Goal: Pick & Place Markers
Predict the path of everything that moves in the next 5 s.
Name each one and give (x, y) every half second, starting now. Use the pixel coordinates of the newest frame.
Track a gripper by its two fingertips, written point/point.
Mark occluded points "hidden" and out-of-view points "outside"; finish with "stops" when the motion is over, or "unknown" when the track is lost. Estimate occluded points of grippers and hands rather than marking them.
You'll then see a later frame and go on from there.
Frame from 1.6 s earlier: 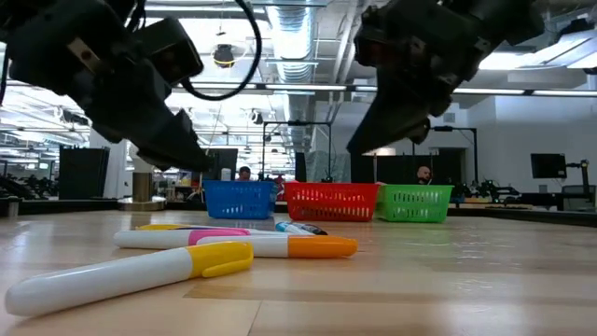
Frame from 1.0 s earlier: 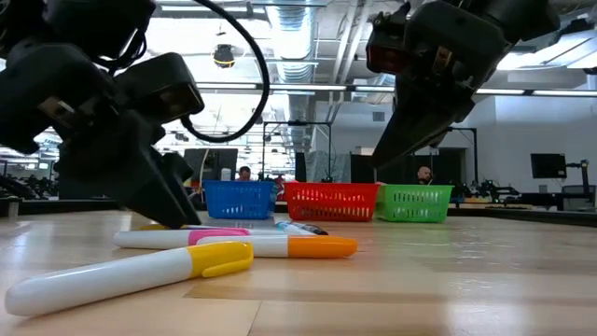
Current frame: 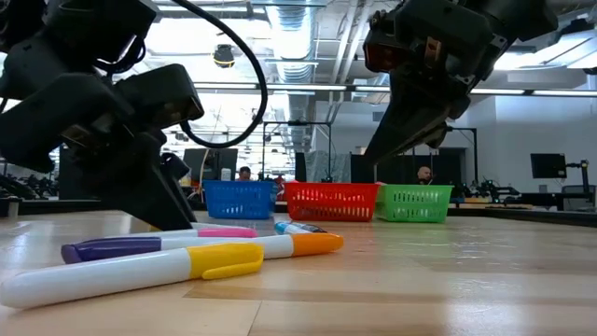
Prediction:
white marker with yellow cap: (196, 230) (215, 181) (233, 132) (240, 122) (240, 140) hidden hidden hidden hidden hidden hidden
robot's left gripper: (181, 251)/(172, 252) (213, 223)/(212, 221) (267, 129)/(271, 124) (255, 123)/(260, 121) (250, 143)/(256, 140) (256, 145)/(266, 139) (266, 130)/(274, 118) (223, 112)/(220, 94) (213, 163)/(207, 146) (211, 186)/(205, 177) (202, 242)/(195, 243)
robot's right gripper: (369, 160)/(369, 161) (366, 149)/(366, 150) (379, 152)/(379, 153) (378, 153)/(378, 154) (374, 153)/(375, 154) (374, 153)/(375, 154) (359, 137)/(360, 139) (357, 137)/(357, 138) (358, 136)/(358, 138) (367, 133)/(367, 135) (367, 134)/(368, 135)

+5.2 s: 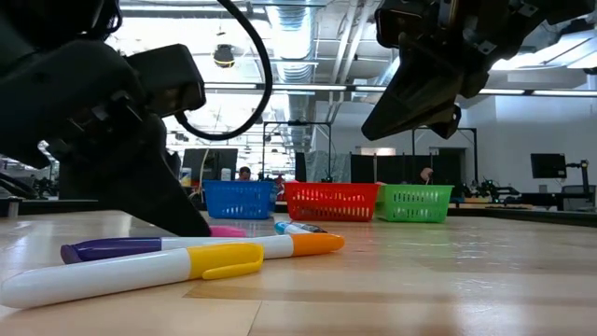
white marker with pink cap: (179, 235) (192, 227) (217, 184) (257, 125) (250, 139) (243, 157) hidden hidden hidden hidden hidden
robot's left gripper: (202, 246)/(198, 248) (195, 255)/(195, 256) (216, 218)/(216, 218) (269, 120)/(272, 118) (260, 141)/(264, 139) (248, 160)/(253, 158) (254, 158)/(263, 152) (265, 137)/(270, 125) (160, 28)/(150, 0) outside outside
robot's right gripper: (367, 134)/(368, 135) (368, 135)/(368, 136) (372, 140)/(373, 141) (357, 138)/(357, 139) (362, 156)/(362, 157) (366, 168)/(367, 168) (372, 171)/(373, 172) (376, 169)/(376, 170) (294, 61)/(294, 63) outside outside

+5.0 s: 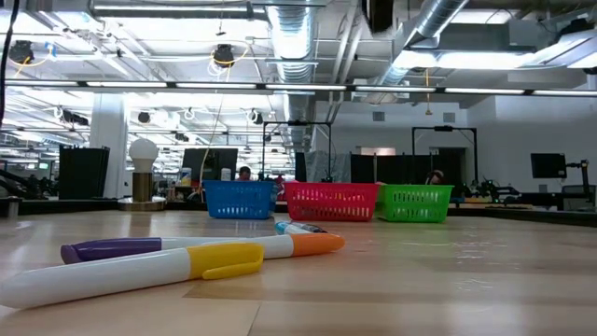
white marker with orange cap: (270, 246) (270, 246) (270, 246) (270, 246) (270, 246) (270, 246) (270, 246) (270, 246) (270, 246) (273, 247) (283, 248)
robot's right gripper: outside outside outside outside outside outside (264, 72)/(271, 81) (285, 173)/(293, 176) (282, 185)/(299, 190) (296, 230)/(313, 231) (310, 260)/(326, 259)

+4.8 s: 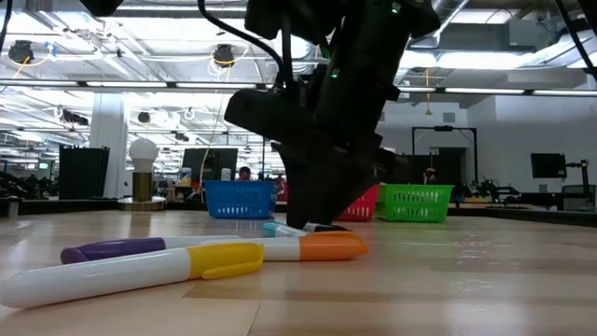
white marker with black cap: (315, 229) (320, 225) (313, 207) (259, 134) (214, 77) (220, 91) (251, 124) (252, 134) (245, 152) (243, 157) hidden
robot's right gripper: (305, 253)/(321, 253) (319, 259)/(323, 258) (293, 209)/(298, 209) (224, 115)/(229, 118) (200, 72)/(204, 75) (208, 91)/(211, 93) (245, 122)/(248, 124) (244, 126)/(247, 129) (234, 151)/(238, 153) (236, 156)/(243, 158) (235, 154)/(250, 159)

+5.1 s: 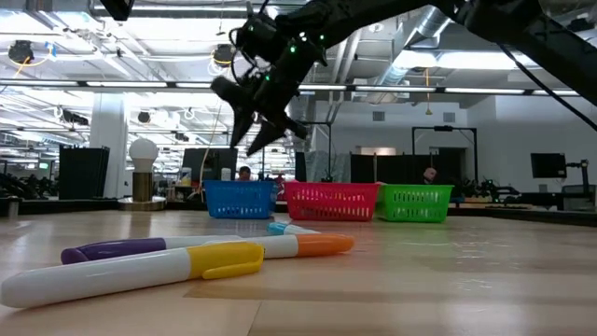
white marker with light blue cap: (296, 232) (296, 232) (296, 232) (296, 232) (296, 232) (296, 232) (296, 232) (296, 232) (296, 232) (296, 232) (314, 232)
robot's right gripper: (232, 147)/(246, 153) (248, 85)/(259, 90) outside outside outside (378, 16)/(392, 32) (306, 106)/(322, 113) (286, 140)/(305, 148) (280, 159)/(304, 166) (283, 176)/(308, 182) (287, 223)/(311, 223)

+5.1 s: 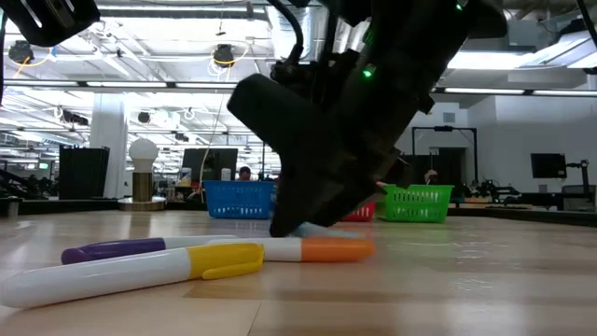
white marker with orange cap: (289, 249) (264, 261) stops
white marker with light blue cap: (318, 232) (318, 232) (317, 200) (272, 128) (221, 61) (245, 105) (239, 160) (240, 161) (246, 165) hidden hidden
robot's right gripper: (284, 241)/(308, 240) (294, 254)/(312, 252) (312, 229)/(318, 228) (251, 125)/(257, 127) (212, 59)/(216, 62) (237, 102)/(240, 103) (229, 156)/(233, 158) (230, 159)/(234, 161) (235, 164)/(240, 166) (244, 158)/(264, 165) (257, 6)/(274, 23)

